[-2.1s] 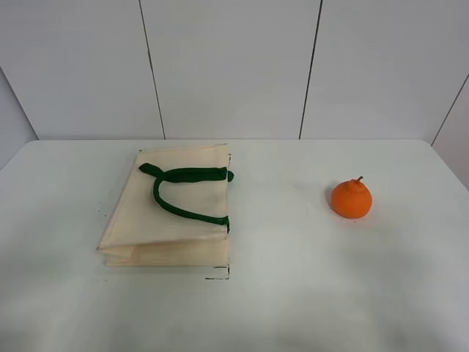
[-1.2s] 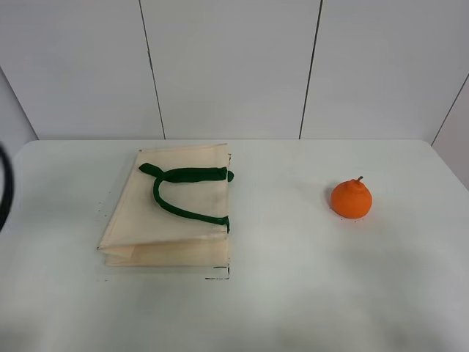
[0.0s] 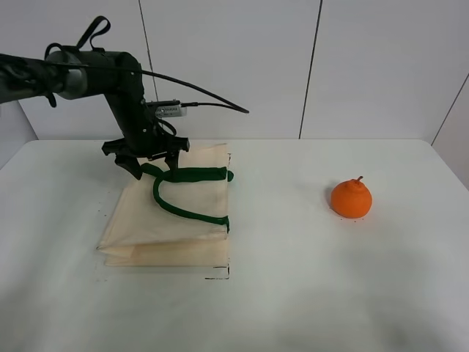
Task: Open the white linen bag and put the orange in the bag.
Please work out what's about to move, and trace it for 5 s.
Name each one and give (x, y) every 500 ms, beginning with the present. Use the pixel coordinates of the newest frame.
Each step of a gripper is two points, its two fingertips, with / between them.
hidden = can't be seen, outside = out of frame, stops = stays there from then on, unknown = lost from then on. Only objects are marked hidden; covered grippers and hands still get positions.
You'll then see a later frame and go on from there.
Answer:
white linen bag with green handles: (171, 208) (172, 207) (173, 206) (173, 204) (173, 199) (172, 194) (171, 190) stops
orange: (351, 199) (351, 199) (351, 199) (351, 199) (351, 199) (351, 199) (351, 199) (351, 199) (350, 199) (349, 185) (323, 162)
left gripper: (138, 179)/(174, 174) (142, 201)/(175, 200) (151, 199)/(169, 198) (148, 160)/(153, 160) (136, 110)/(142, 110) (130, 89)/(137, 90) (124, 69)/(131, 69) (121, 57)/(128, 57) stops
right gripper: outside outside outside outside outside outside outside (350, 187)/(397, 183) (337, 201)/(375, 195) (341, 187)/(367, 180) (318, 162)/(342, 154)

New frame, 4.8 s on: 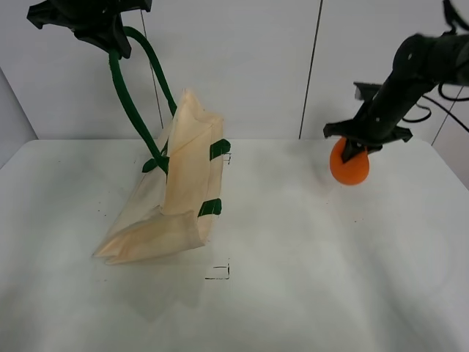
orange: (350, 161) (282, 164) (215, 167) (188, 178) (174, 192) (166, 201) stops
right gripper: (344, 161)/(369, 153) (277, 164)/(303, 155) (210, 166)/(238, 158) (193, 165)/(226, 160) (190, 164)/(230, 160) (215, 161)/(259, 159) (286, 156)/(330, 154) (347, 152)/(392, 150) (358, 155)/(409, 153) (416, 231)/(454, 228) outside

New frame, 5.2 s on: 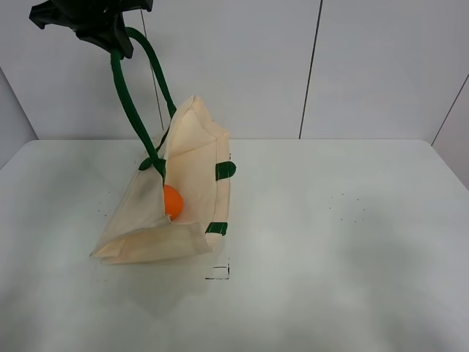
white linen bag with green handles: (173, 191) (175, 198) (175, 203) (174, 208) stops
left gripper: (123, 58)/(130, 58) (141, 86)/(147, 86) (135, 112)/(154, 113) (120, 136)/(157, 140) (83, 157)/(125, 158) (46, 178)/(91, 177) outside outside outside outside outside

